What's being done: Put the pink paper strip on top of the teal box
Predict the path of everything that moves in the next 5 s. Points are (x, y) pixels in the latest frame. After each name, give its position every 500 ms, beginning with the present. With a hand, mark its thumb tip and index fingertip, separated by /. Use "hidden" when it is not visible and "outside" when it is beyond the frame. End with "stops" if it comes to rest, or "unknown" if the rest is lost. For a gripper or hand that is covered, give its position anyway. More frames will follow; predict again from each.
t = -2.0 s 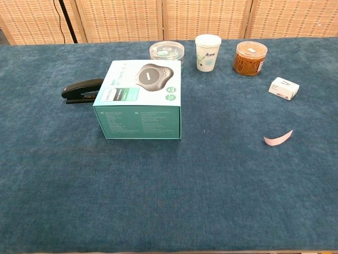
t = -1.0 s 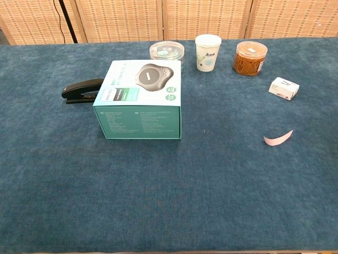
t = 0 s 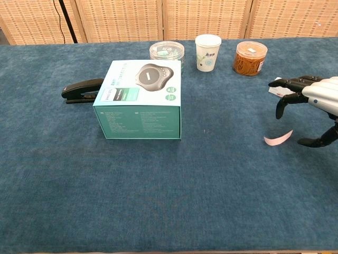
pink paper strip: (278, 140) (278, 140) (278, 140) (280, 141) (280, 111) (255, 60) (193, 44) (167, 60) (144, 81) (143, 87) (151, 88)
right robot hand: (299, 142)/(278, 117) (293, 144)/(278, 129) (289, 141)/(280, 133) (289, 140)/(288, 135) (291, 112)/(290, 107) (268, 61)/(267, 56) (208, 40)/(206, 36) (180, 55)/(178, 52) (156, 75)/(153, 71) (155, 76)/(127, 51) (186, 45)/(156, 11)

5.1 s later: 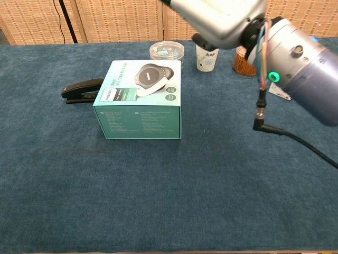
left robot hand: outside outside outside outside (6, 84)/(0, 26) (33, 97)/(63, 39) (82, 88)/(93, 55) (115, 83)/(111, 63) (138, 91)/(129, 74) (149, 101)/(139, 83) (152, 110)/(141, 90)
right robot hand: (194, 37)/(165, 3) (314, 48)/(330, 0) outside outside outside outside outside outside outside outside outside

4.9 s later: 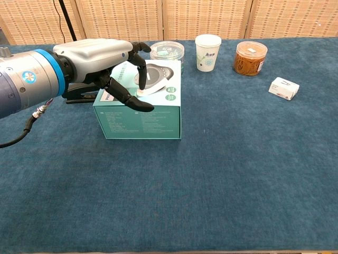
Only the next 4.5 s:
left robot hand: (153, 108)/(142, 88) (148, 115)/(138, 94) (143, 116)/(134, 95) (147, 117)/(138, 96) (142, 115)/(133, 95) (146, 120)/(137, 98) (141, 118)/(132, 97) (142, 120)/(132, 98) (145, 113)/(136, 92) (97, 55)/(87, 0)

